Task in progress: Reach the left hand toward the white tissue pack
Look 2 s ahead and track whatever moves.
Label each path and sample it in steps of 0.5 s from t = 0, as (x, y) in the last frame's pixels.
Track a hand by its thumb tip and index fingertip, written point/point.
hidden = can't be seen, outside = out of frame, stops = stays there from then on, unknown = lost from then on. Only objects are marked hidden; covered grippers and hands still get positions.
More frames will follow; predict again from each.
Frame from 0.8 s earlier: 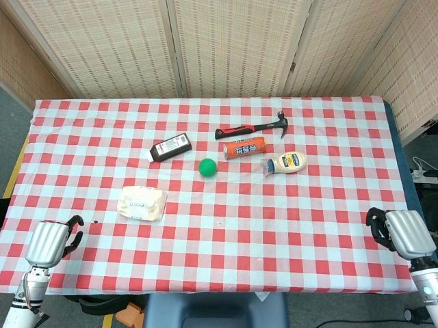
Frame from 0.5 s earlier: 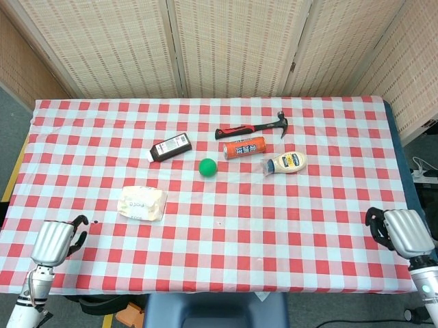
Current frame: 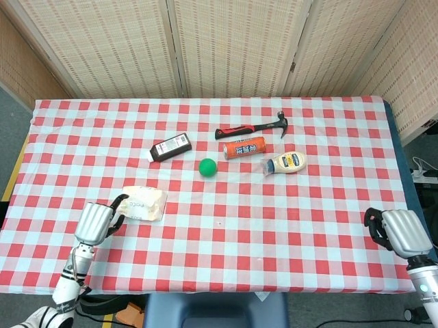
white tissue sheet: hidden hidden hidden (103, 204) (59, 206)
left robot hand: (123, 215)/(128, 196) (135, 206)/(139, 197) (130, 199)/(133, 197) (87, 204)/(89, 202) (50, 214)/(53, 211)

